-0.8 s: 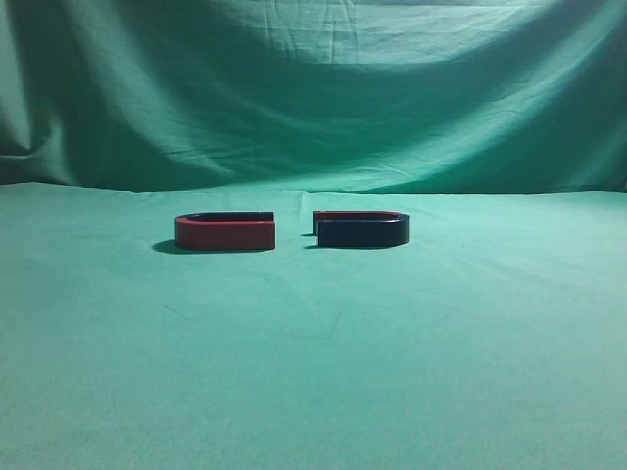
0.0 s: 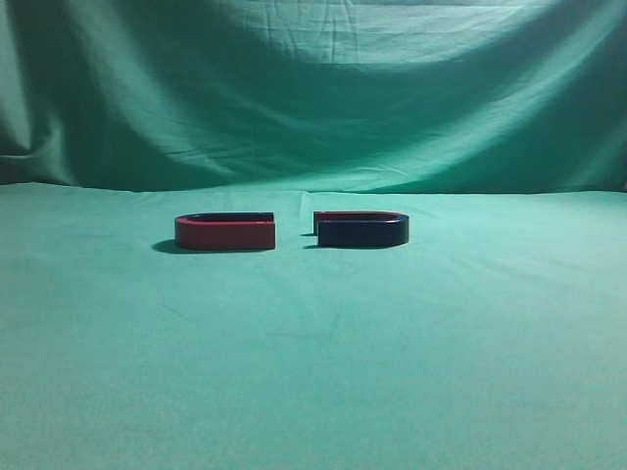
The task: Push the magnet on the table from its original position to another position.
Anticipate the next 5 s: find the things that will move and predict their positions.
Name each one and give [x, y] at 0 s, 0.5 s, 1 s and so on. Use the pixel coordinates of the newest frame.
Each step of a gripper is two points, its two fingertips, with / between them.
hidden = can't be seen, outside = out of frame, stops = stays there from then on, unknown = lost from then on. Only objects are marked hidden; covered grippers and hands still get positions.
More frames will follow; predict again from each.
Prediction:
dark blue and red horseshoe magnet: [362, 229] [362, 229] [362, 229] [362, 229] [362, 229] [362, 229] [362, 229] [347, 229] [330, 229] [324, 229] [324, 229]
robot's right gripper: outside outside outside outside outside [511, 74]/[511, 74] [440, 193]/[440, 193] [407, 214]/[407, 214] [364, 209]/[364, 209] [356, 121]/[356, 121] outside

